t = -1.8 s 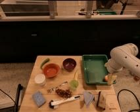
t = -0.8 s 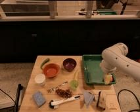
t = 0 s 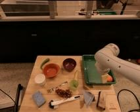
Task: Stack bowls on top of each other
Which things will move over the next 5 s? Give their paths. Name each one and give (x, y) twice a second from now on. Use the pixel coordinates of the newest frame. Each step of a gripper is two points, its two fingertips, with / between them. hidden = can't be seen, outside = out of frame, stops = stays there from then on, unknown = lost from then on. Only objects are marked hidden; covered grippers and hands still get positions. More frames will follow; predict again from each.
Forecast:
robot's right gripper: (104, 80)/(96, 65) (103, 78)/(94, 64) (102, 77)/(93, 63) (101, 75)/(90, 63) (100, 73)/(88, 61) (99, 72)/(88, 60) (99, 70)/(87, 59) (96, 66)/(89, 60) (95, 65)/(89, 59) (93, 67)/(80, 58) (86, 68)/(73, 61)

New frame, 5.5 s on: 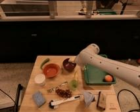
dark purple bowl: (70, 65) (70, 65) (70, 65) (70, 65) (70, 65) (70, 65) (69, 65) (67, 64) (65, 64) (64, 63) (62, 63)
robot's right gripper: (82, 67)/(69, 60) (78, 67)/(66, 60) (76, 67)/(64, 60) (76, 67)/(65, 60) (79, 68)/(68, 61) (78, 68)/(71, 64) (75, 66)/(74, 66) (75, 66)/(75, 66) (75, 65)/(74, 65) (73, 63)/(73, 63) (71, 61)/(70, 61)

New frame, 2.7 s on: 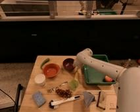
dark purple bowl: (70, 65) (68, 64) (66, 64) (65, 64) (63, 63) (61, 63) (60, 63) (58, 62) (56, 62) (55, 62) (54, 62)
robot's right gripper: (77, 67)/(73, 65) (75, 66)/(75, 66) (75, 67)/(74, 66) (74, 64)/(74, 64) (72, 63)/(72, 62) (69, 61)/(69, 61) (67, 61)/(66, 61) (65, 61)/(64, 61) (63, 61)/(62, 61) (62, 62)/(61, 62) (62, 62)/(61, 62)

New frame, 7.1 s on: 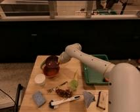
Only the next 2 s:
dark purple bowl: (52, 62) (49, 64) (48, 65) (49, 66) (50, 68)
robot's right gripper: (59, 62)/(58, 62) (57, 63)/(56, 63) (56, 64)/(55, 64) (59, 65)/(53, 65) (61, 65)/(49, 64)

